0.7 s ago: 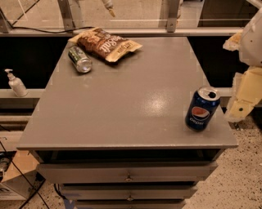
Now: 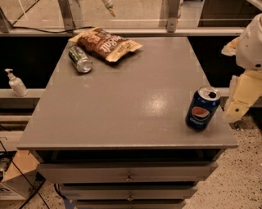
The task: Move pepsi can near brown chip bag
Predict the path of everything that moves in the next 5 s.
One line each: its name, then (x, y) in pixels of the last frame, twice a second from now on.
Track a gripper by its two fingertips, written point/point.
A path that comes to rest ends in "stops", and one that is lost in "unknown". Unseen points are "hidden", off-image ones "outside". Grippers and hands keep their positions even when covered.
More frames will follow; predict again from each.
blue pepsi can: (203, 109) (203, 109) (202, 108) (202, 108) (201, 107) (201, 90) (199, 81) (186, 63) (173, 52) (160, 48) (153, 49)
robot gripper: (228, 119)/(224, 51) (222, 123)/(220, 61) (215, 122)/(214, 71) (207, 119)/(207, 82) (199, 116)/(200, 92) (199, 100)/(200, 75) (197, 92)/(199, 67) (185, 73)/(188, 49) (172, 61)/(175, 40) (159, 56)/(161, 37) (151, 56)/(154, 39)

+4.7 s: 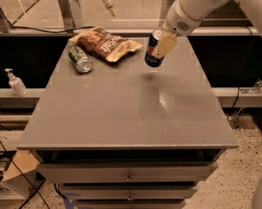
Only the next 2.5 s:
blue pepsi can: (156, 48) (152, 49) (148, 51) (145, 51) stops
robot gripper: (154, 56)/(158, 38) (149, 56)/(153, 40) (145, 57)/(148, 42) (141, 57)/(145, 42) (139, 59)/(145, 39) (138, 62)/(146, 35)

